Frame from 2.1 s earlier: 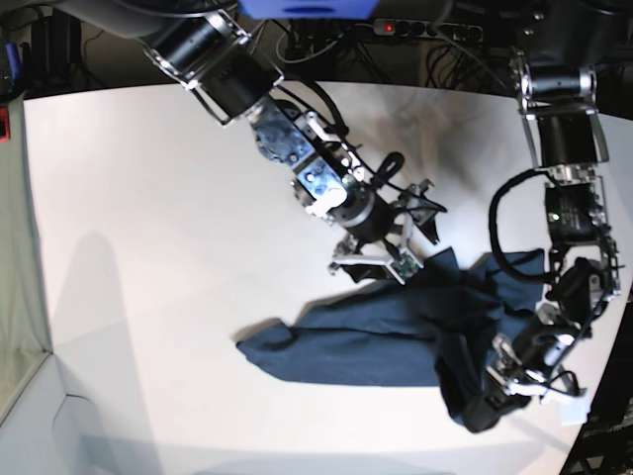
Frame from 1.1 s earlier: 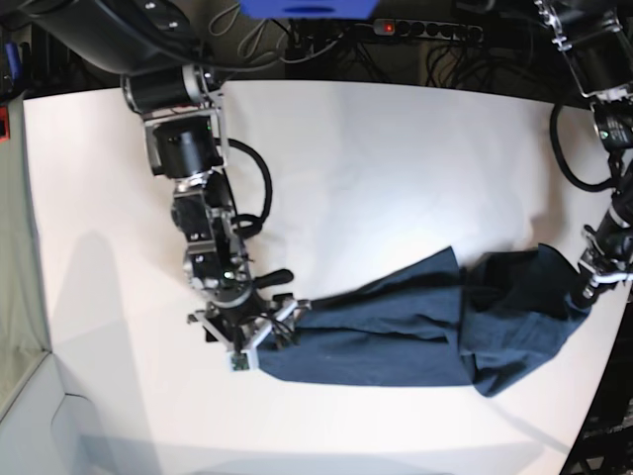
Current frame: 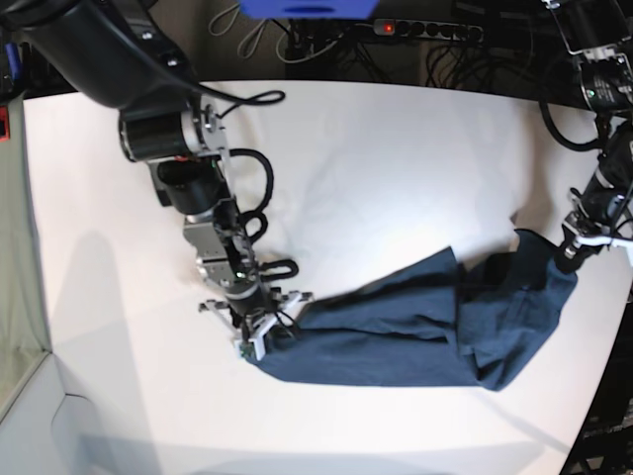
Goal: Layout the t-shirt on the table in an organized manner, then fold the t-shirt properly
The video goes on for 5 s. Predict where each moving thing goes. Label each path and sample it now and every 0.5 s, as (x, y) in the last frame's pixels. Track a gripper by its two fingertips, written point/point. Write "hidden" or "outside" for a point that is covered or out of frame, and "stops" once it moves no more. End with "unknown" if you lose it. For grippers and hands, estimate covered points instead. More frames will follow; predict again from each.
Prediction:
dark blue t-shirt: (435, 325) (416, 324) (393, 313) (390, 303) (405, 293) (408, 291) (408, 291) (407, 291) (405, 291) (412, 296) (419, 331)
robot's left gripper: (565, 273)/(564, 273) (567, 284)/(567, 284) outside outside (612, 314)/(612, 315) (611, 315)/(611, 316) (611, 314)/(611, 315) (608, 306)/(608, 307) (608, 306)/(608, 307) (615, 331)/(615, 332) (618, 410)/(618, 411)
robot's right gripper: (274, 338)/(271, 338) (238, 389)/(237, 389) (196, 449)/(194, 449) (144, 463)/(142, 463) (203, 413)/(170, 407) (279, 327)/(229, 335) (333, 224)/(290, 243) (326, 230)/(293, 244) (315, 249)/(299, 256) (294, 298)/(292, 299) (216, 416)/(213, 416)

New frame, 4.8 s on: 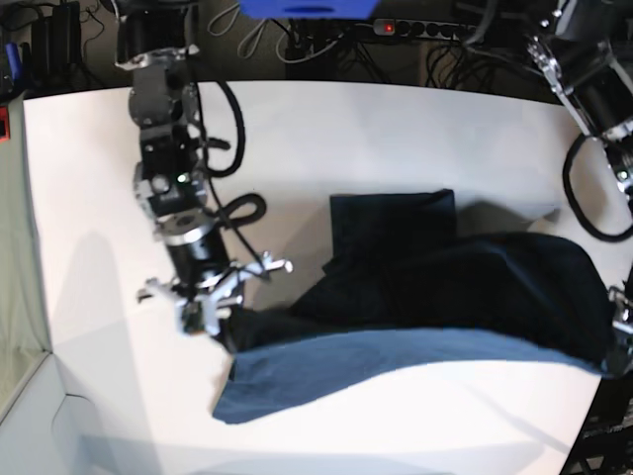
dark blue t-shirt: (422, 305) (414, 371) (364, 415) (309, 455) (320, 405) (320, 376) (289, 351) (231, 287) (201, 253) (200, 255) (197, 259)
robot's left gripper: (619, 373)/(619, 374) outside outside outside (572, 444)/(571, 444) (616, 463)/(616, 464) outside outside (575, 443)/(575, 443) (547, 372)/(547, 372) (397, 342)/(373, 348)
robot's right gripper: (239, 349)/(236, 349) outside outside outside (65, 422)/(62, 421) (29, 424)/(27, 424) outside (3, 472)/(1, 471) (29, 444)/(27, 443) (69, 472)/(42, 454) (77, 367)/(37, 355)

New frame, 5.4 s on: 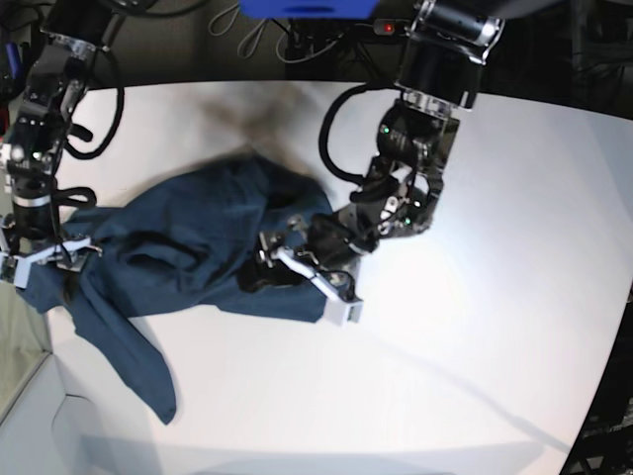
dark blue t-shirt: (196, 261) (196, 261) (196, 261) (183, 284) (198, 314) (230, 328) (237, 331) stops
robot's left gripper: (280, 283)/(246, 285) (285, 253)/(248, 250) (250, 227)/(222, 222) (219, 294)/(218, 294) (276, 449)/(274, 449) outside (420, 473)/outside (486, 345)/(433, 363) (444, 294)/(395, 312) (428, 314)/(379, 334) (389, 313)/(385, 314)
robot's right gripper: (67, 302)/(27, 290) (71, 297)/(31, 285) (75, 291)/(36, 278) (76, 291)/(37, 279) (84, 287)/(45, 274) (98, 274)/(58, 262) (131, 269)/(90, 261) (151, 271)/(108, 267) (152, 270)/(109, 265) (152, 261)/(110, 256) (156, 258)/(117, 252)

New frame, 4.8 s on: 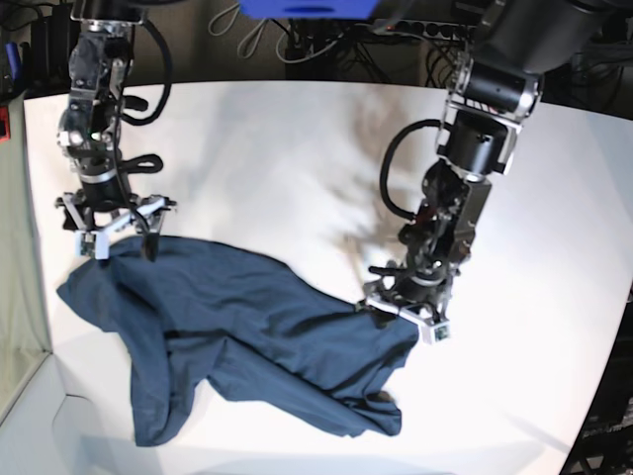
dark blue t-shirt: (238, 331) (238, 331) (246, 326) (272, 316) (283, 312) (290, 309) (295, 314) (302, 320) (328, 339) stops
robot's left gripper: (403, 314)/(375, 323) (388, 326)/(386, 326) (397, 348)/(394, 348) (449, 340)/(447, 341) (473, 366)/(472, 367) (474, 367)/(473, 368) (474, 359)/(472, 361) (481, 377)/(480, 379) (473, 375)/(472, 377) (491, 377)/(479, 405) (509, 300)/(496, 327)
robot's right gripper: (151, 261)/(109, 257) (175, 261)/(137, 261) (178, 250)/(141, 250) (151, 259)/(150, 259) (161, 289)/(160, 289) (213, 219)/(183, 225) (213, 229)/(191, 232) (186, 269)/(183, 270) (184, 309)/(181, 309) (180, 329)/(177, 330) (182, 318)/(180, 318)

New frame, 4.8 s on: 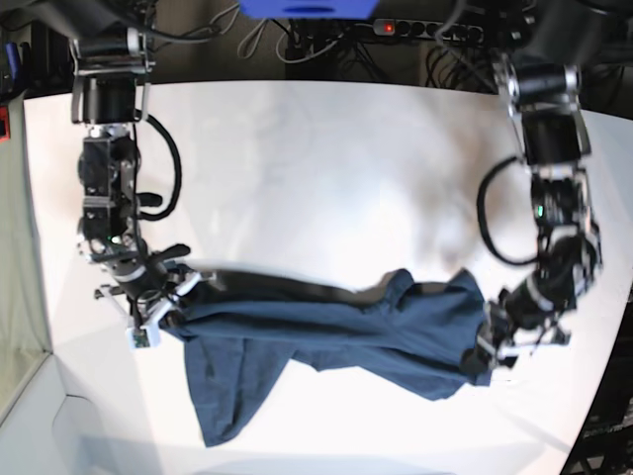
dark blue t-shirt: (329, 341) (331, 340) (331, 340) (333, 343) (335, 345) (343, 314) (351, 282) (359, 250) stops
robot's left gripper: (483, 355)/(470, 378) (492, 270)/(476, 296) (480, 280)/(453, 297) (470, 288)/(460, 294) (492, 324)/(492, 324) (555, 320)/(555, 320) (562, 165)/(562, 165) (528, 125)/(528, 125) (523, 129)/(523, 129) (523, 135)/(523, 135) (520, 139)/(520, 140)
robot's right gripper: (180, 324)/(178, 324) (183, 309)/(181, 309) (184, 305)/(181, 305) (183, 305)/(181, 305) (178, 331)/(175, 331) (186, 277)/(184, 277) (222, 204)/(220, 205) (212, 176)/(199, 186) (195, 186)/(182, 195) stops

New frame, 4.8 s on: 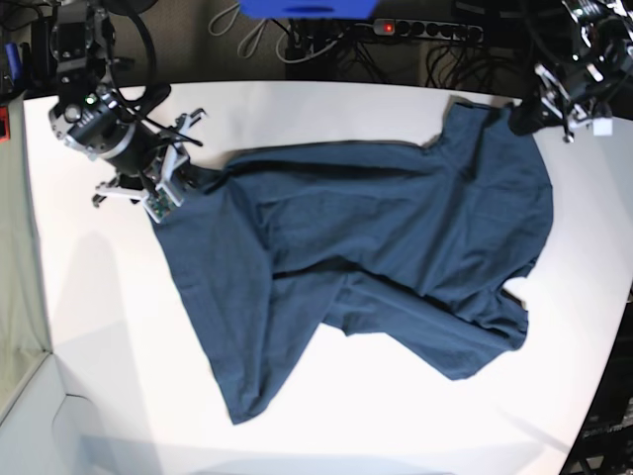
dark blue t-shirt: (359, 250) (359, 250) (359, 250) (359, 250) (359, 250) (361, 250) (375, 224) (370, 204) (382, 200) (392, 195) (393, 195)
robot's left gripper: (519, 134)/(519, 135) (521, 144)/(521, 148) (522, 155)/(524, 177) (569, 204)/(569, 204) (516, 282)/(516, 282) (544, 221)/(544, 221) (567, 161)/(567, 161) (577, 235)/(577, 235) (552, 211)/(552, 211) (569, 187)/(569, 187) (566, 193)/(566, 193)
robot's right gripper: (195, 189)/(182, 199) (195, 189)/(182, 199) (195, 194)/(182, 204) (161, 229)/(148, 237) (165, 251)/(163, 252) (178, 259)/(177, 259) (178, 218)/(177, 219) (144, 185)/(143, 186) (202, 251)/(201, 252) (210, 219)/(209, 220) (205, 230)/(204, 231)

